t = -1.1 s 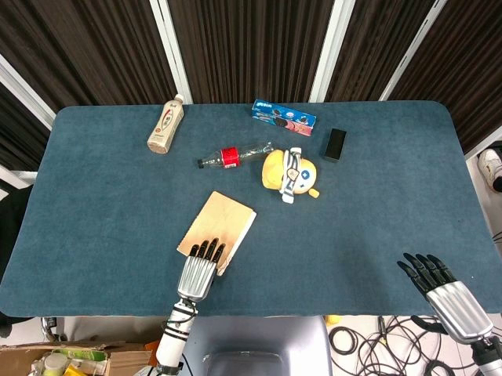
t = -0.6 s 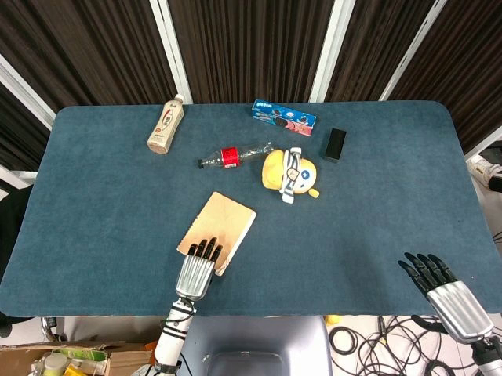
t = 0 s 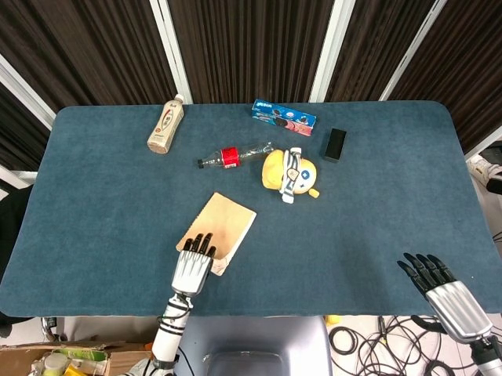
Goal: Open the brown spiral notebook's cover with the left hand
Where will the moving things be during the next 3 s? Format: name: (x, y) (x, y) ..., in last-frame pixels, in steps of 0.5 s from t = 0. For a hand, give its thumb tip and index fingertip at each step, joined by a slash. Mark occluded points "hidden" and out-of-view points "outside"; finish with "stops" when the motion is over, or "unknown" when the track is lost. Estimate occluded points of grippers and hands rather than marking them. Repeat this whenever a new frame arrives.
brown spiral notebook: (217, 233) (217, 233) (202, 222) (187, 217) stops
left robot hand: (210, 259)/(214, 247) (194, 244)/(193, 233) (155, 224)/(149, 213) (137, 218)/(131, 206) (136, 223)/(135, 193) (126, 219)/(126, 183) (112, 258)/(118, 221)

